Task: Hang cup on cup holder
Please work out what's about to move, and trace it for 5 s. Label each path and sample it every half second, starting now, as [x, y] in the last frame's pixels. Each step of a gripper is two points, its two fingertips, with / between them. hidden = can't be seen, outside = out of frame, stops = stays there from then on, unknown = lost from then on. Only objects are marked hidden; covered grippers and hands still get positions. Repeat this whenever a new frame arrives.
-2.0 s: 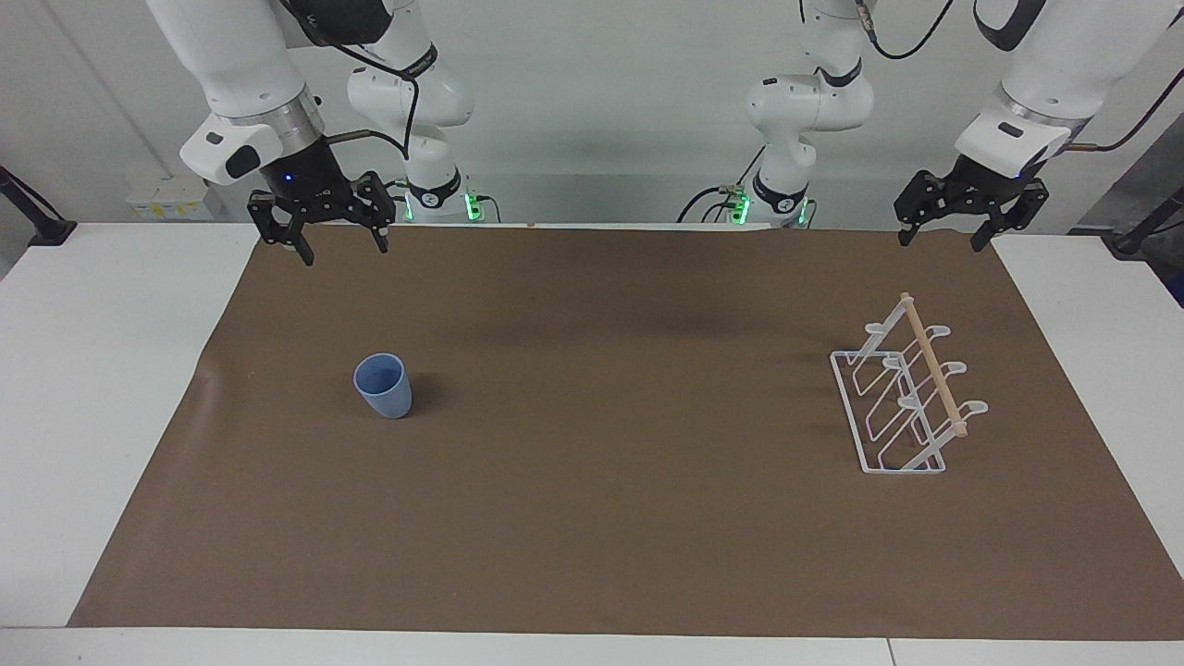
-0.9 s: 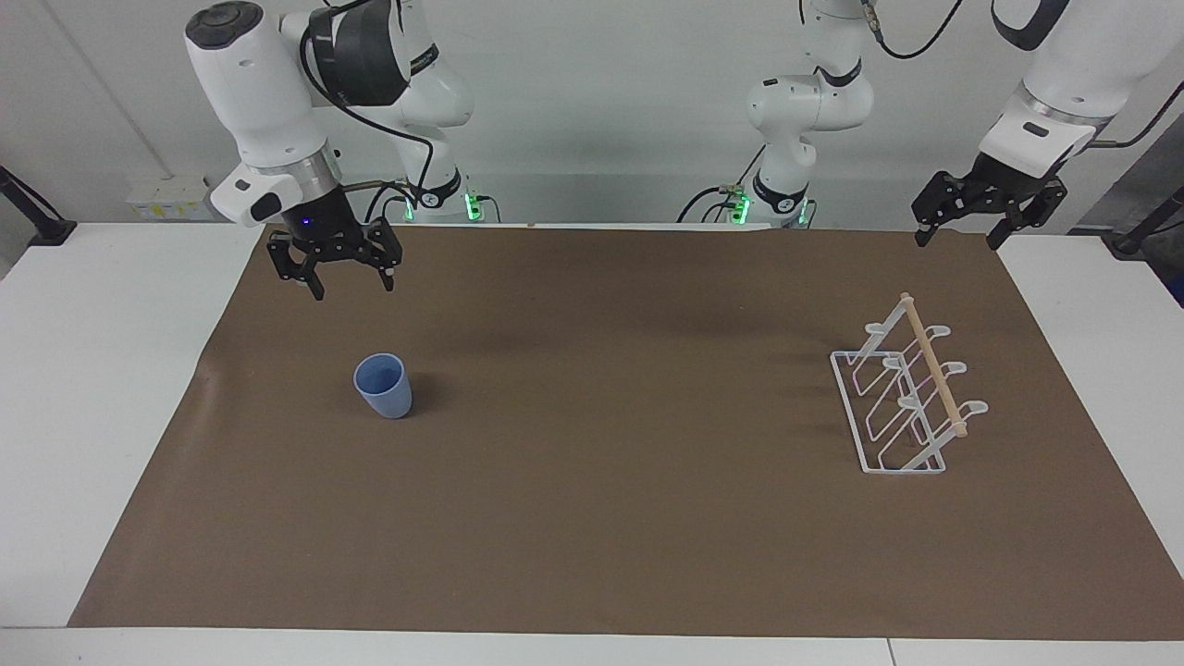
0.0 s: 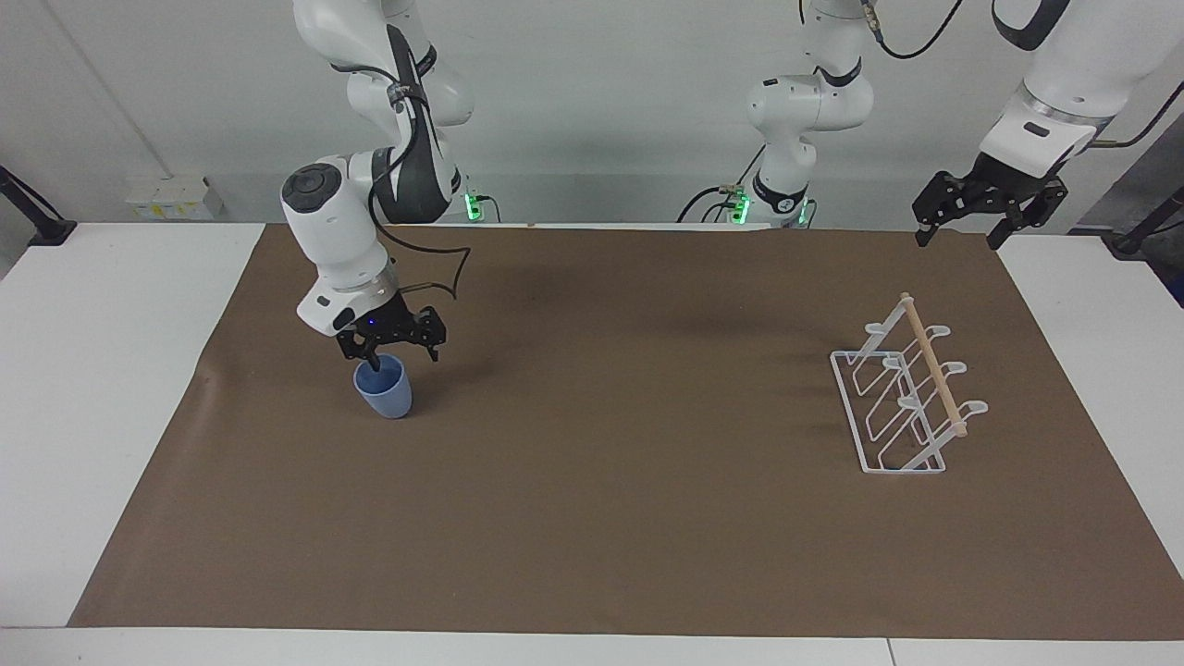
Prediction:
blue cup: [383, 385] [383, 385] [387, 381] [387, 372] [438, 340] [543, 298] [648, 260] [743, 219] [781, 215] [796, 209] [805, 201]
robot's left gripper: [925, 241]/[992, 242] [925, 241]/[992, 242] [925, 241]/[992, 242] [925, 241]/[992, 242] [925, 241]/[992, 242] [925, 241]/[992, 242] [921, 238]/[987, 239] [889, 232]/[951, 236] [859, 231]/[899, 216] [842, 236]/[862, 203] [833, 238]/[838, 196]
robot's right gripper: [380, 368]/[434, 358] [389, 376]/[435, 369] [407, 377]/[413, 376] [401, 369]/[405, 368] [443, 326]/[446, 325] [564, 279]/[567, 277] [684, 237]/[687, 234] [762, 195]/[765, 192] [797, 198]/[801, 196] [804, 190]/[807, 188] [817, 182]/[820, 180]

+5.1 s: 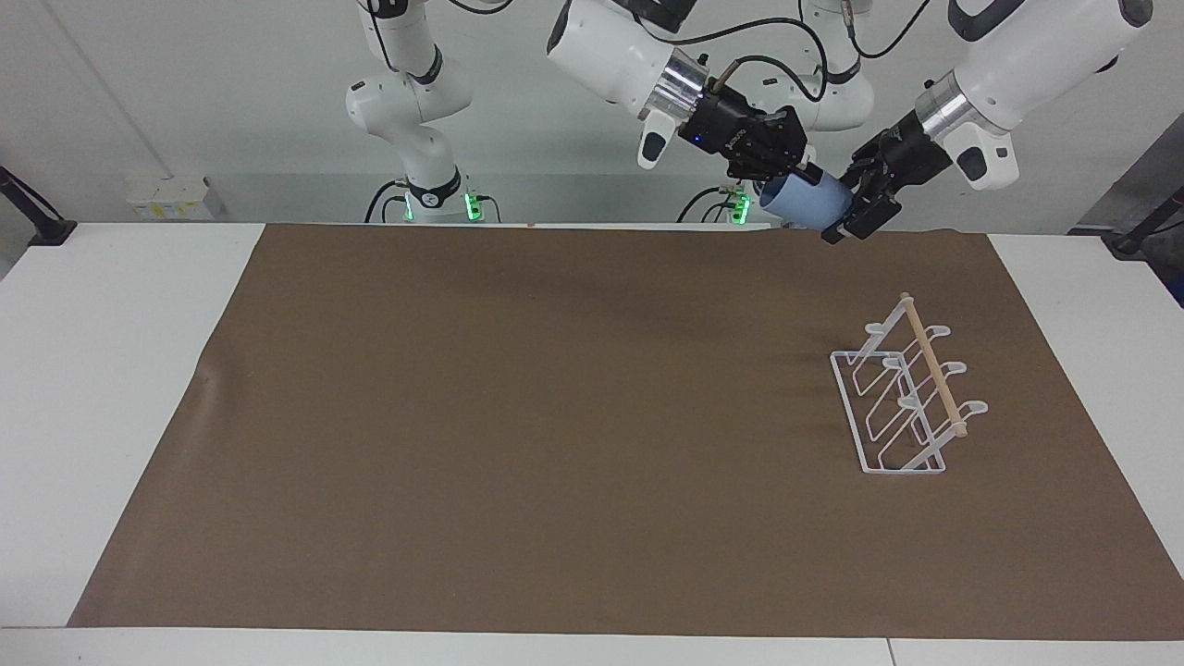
blue cup: [807, 200] [805, 197] [805, 196] [810, 197] [831, 207] [854, 227] [868, 255] [873, 270] [875, 272] [909, 283] [954, 320]
robot's left gripper: [830, 238]/[834, 195] [819, 232]/[819, 188] [817, 232]/[817, 198] [813, 228]/[816, 196] [844, 242]/[848, 208] [866, 259]/[874, 224] [885, 280]/[893, 247] [891, 295]/[899, 262] [892, 296]/[901, 263] [905, 305]/[912, 273] [998, 332]/[992, 298]
robot's right gripper: [817, 182]/[820, 180] [818, 182]/[821, 180] [819, 182]/[822, 180] [809, 191]/[827, 179] [791, 201]/[829, 174] [745, 258]/[790, 215] [650, 319]/[692, 283] [530, 303]/[570, 278] [433, 285]/[477, 275] [391, 299]/[434, 294] [362, 300]/[422, 295]

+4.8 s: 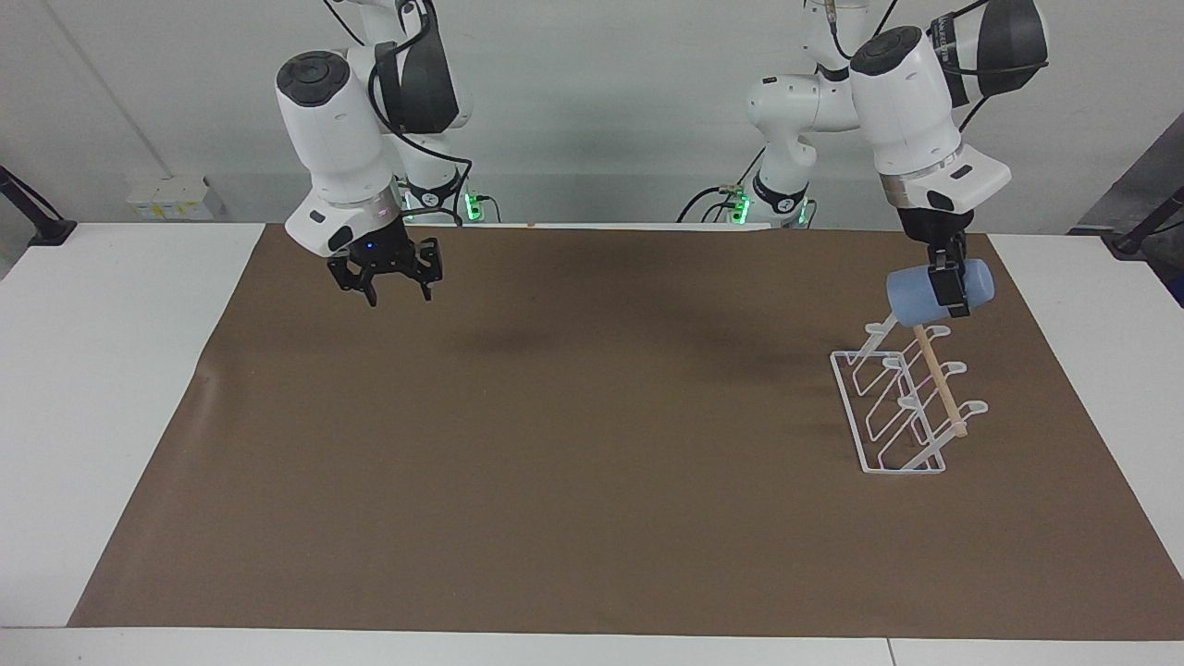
blue cup: [938, 290] [971, 349] [960, 361] [924, 375] [913, 384] [892, 411] stops
robot's left gripper: [962, 313]/[962, 280] [1008, 364]/[995, 328] [998, 374]/[988, 338] [953, 390]/[946, 354] [943, 398]/[938, 362] [936, 399]/[931, 355] [925, 399]/[930, 350] [888, 390]/[920, 338] [847, 358]/[903, 322] [855, 290]/[922, 272] [882, 247]/[953, 238]
robot's right gripper: [379, 303]/[426, 298] [360, 293]/[423, 288] [331, 255]/[398, 251] stops

